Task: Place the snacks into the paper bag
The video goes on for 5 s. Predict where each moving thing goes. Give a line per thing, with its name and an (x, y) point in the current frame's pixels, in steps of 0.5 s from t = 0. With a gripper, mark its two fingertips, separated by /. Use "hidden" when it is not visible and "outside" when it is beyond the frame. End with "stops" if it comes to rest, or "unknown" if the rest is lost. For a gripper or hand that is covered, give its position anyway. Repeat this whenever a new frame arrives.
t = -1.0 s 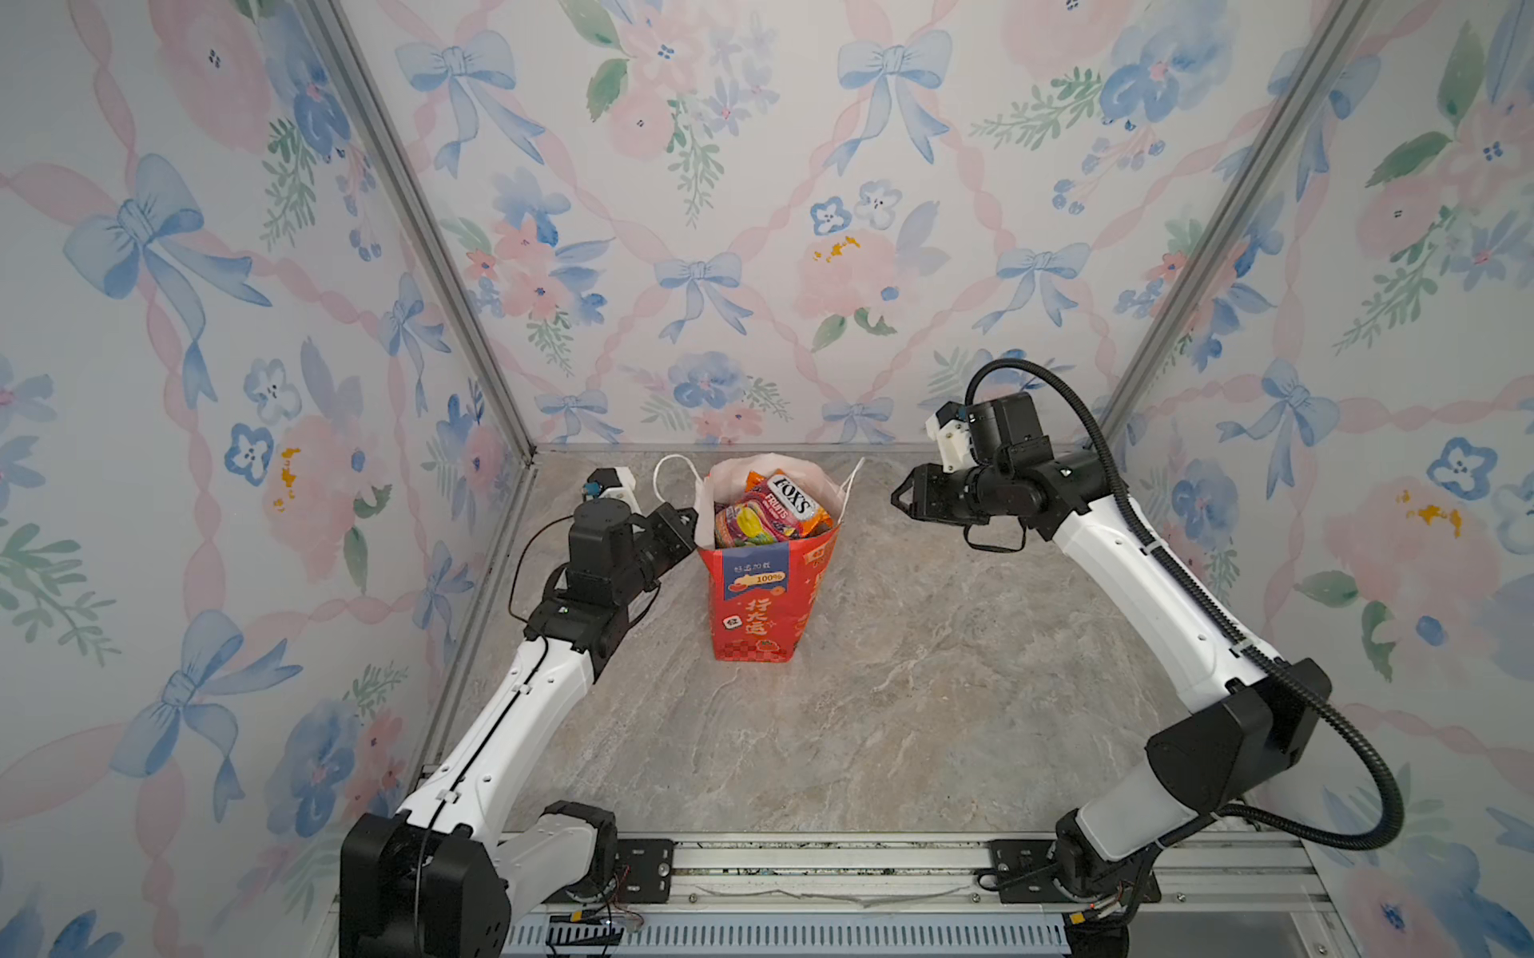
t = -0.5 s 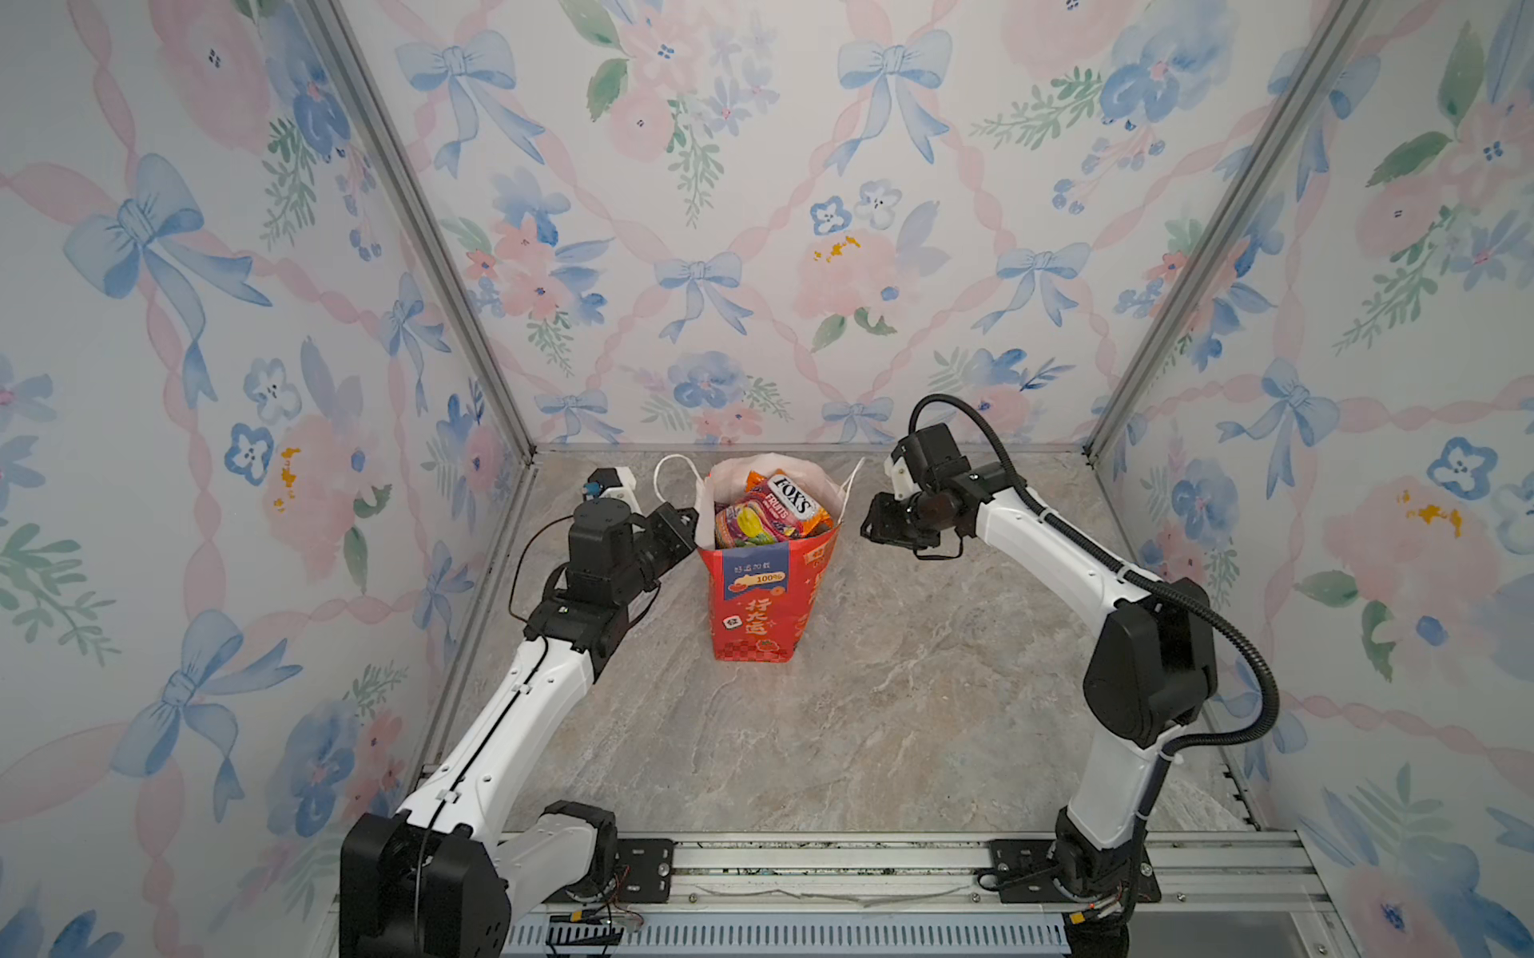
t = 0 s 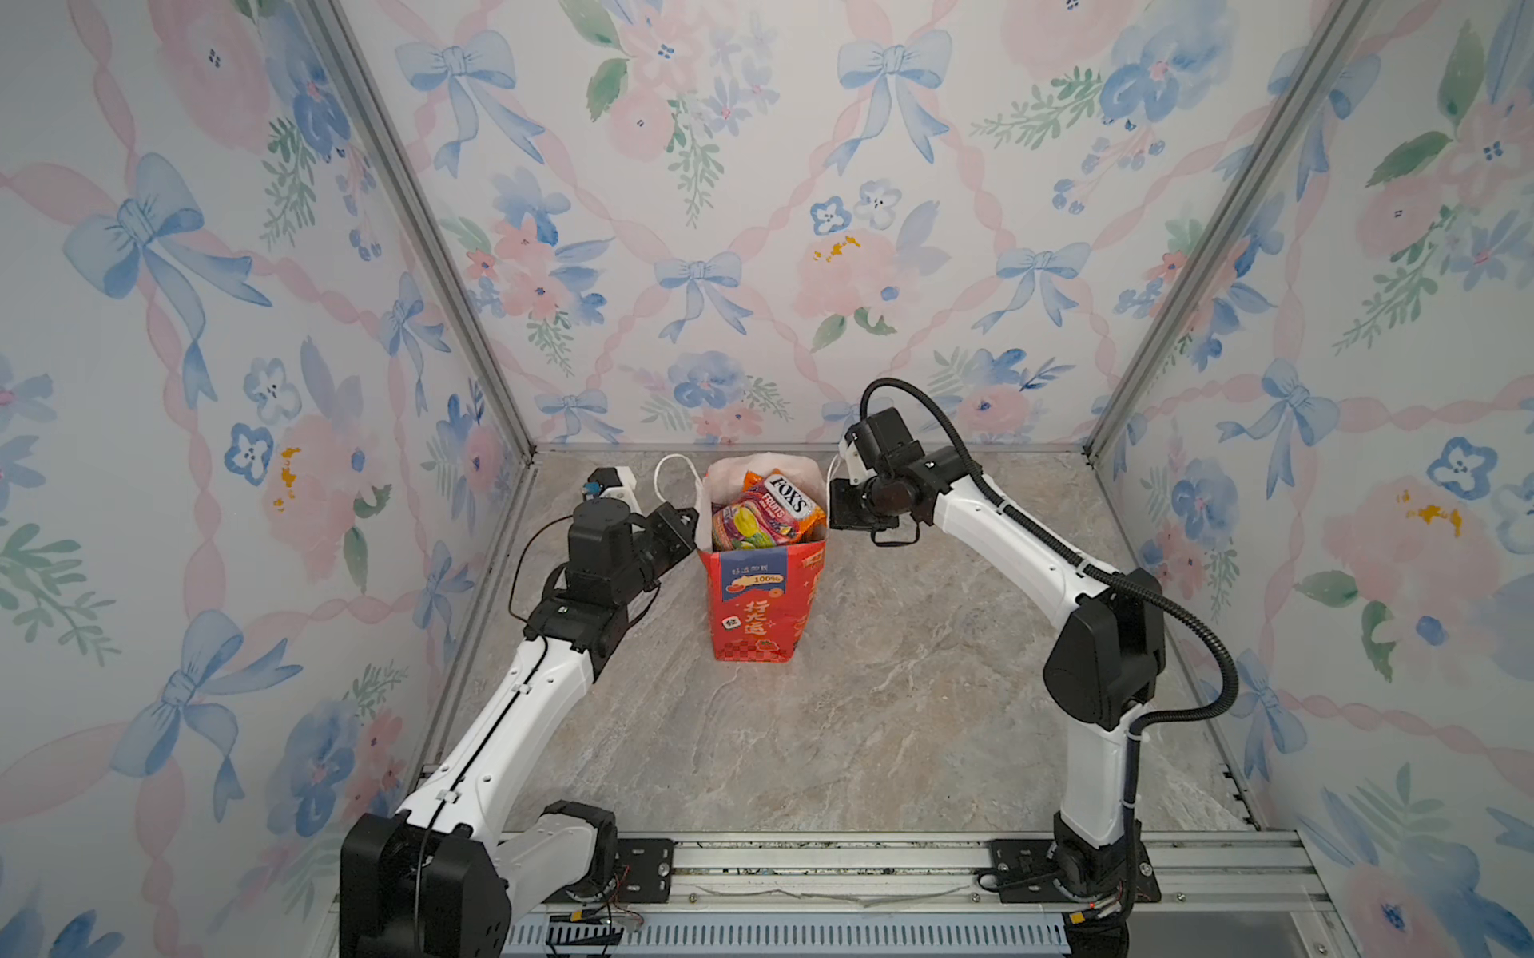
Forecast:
red paper bag with snacks: (760, 556) (748, 556) (743, 556) (741, 556) (741, 556) (741, 556) (722, 556) (701, 556) (688, 556) stops
robot's left gripper: (697, 514)/(697, 514) (690, 516)/(696, 512) (682, 519)/(693, 511) (642, 539)/(658, 527) (619, 559)/(636, 543) (621, 580)/(639, 564) (622, 584)/(639, 569) (620, 586)/(639, 569) (583, 585)/(628, 554) (537, 575)/(596, 552) (548, 599)/(609, 584)
robot's right gripper: (820, 515)/(843, 517) (795, 526)/(819, 525) (791, 529)/(816, 527) (784, 535)/(810, 532) (816, 558)/(842, 556) (804, 579)/(829, 577) (753, 595)/(777, 592) (773, 598)/(799, 593) (879, 551)/(909, 540) (1001, 537)/(1038, 535) (995, 583)/(1032, 583)

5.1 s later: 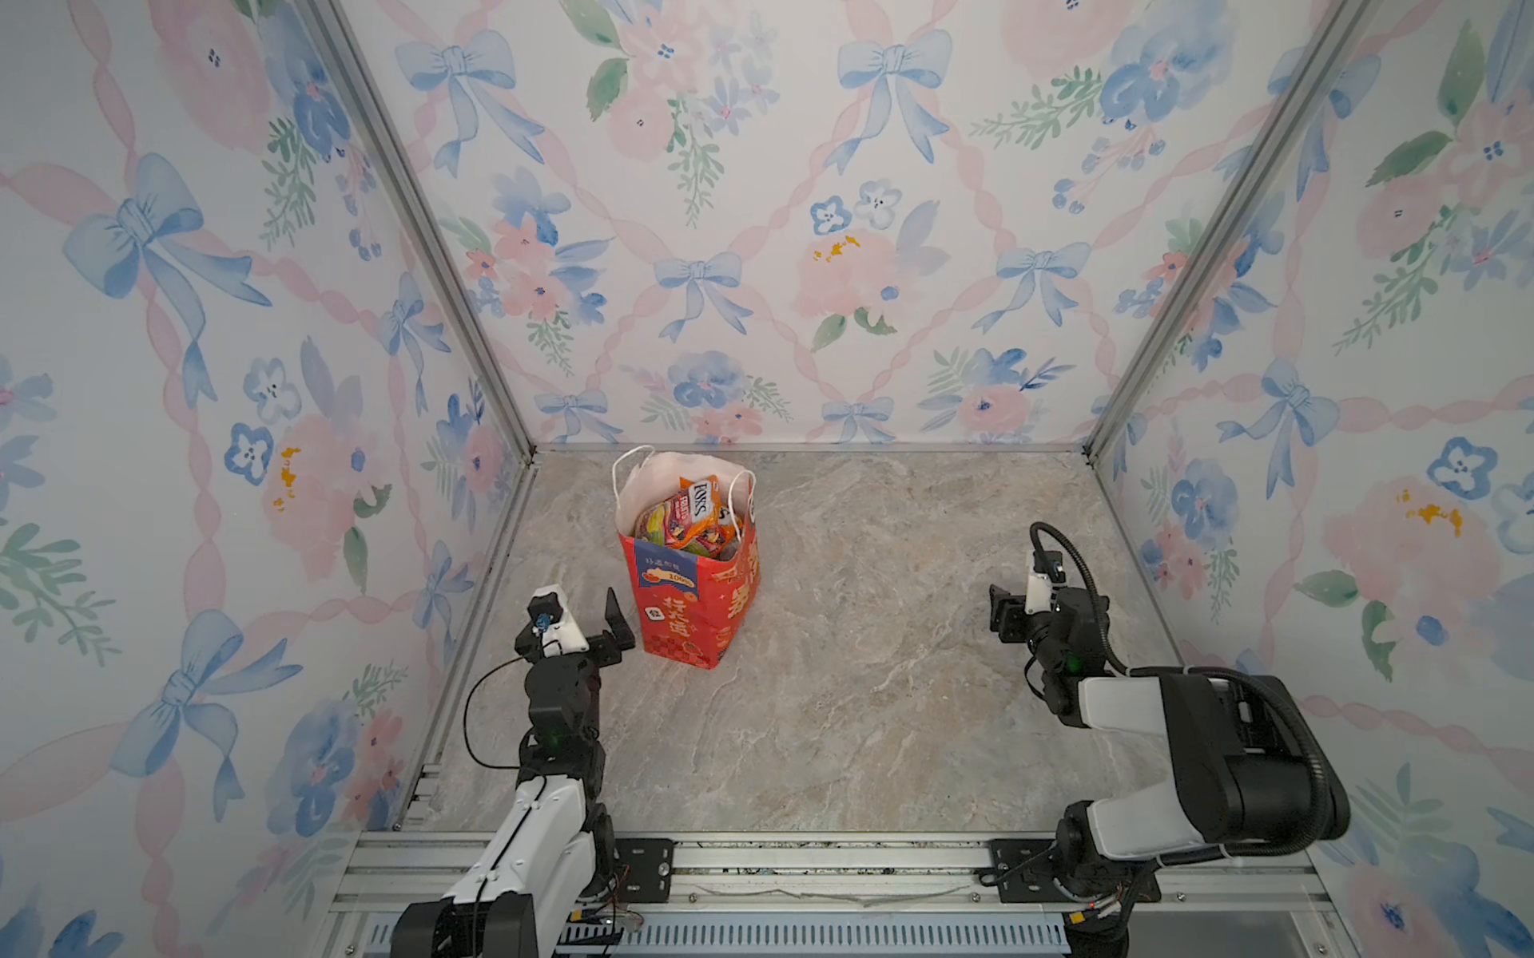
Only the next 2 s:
robot's left gripper: (551, 607)/(612, 592) (551, 607)/(611, 592) (564, 608)/(622, 596) (571, 594)/(629, 583) (580, 581)/(638, 573)

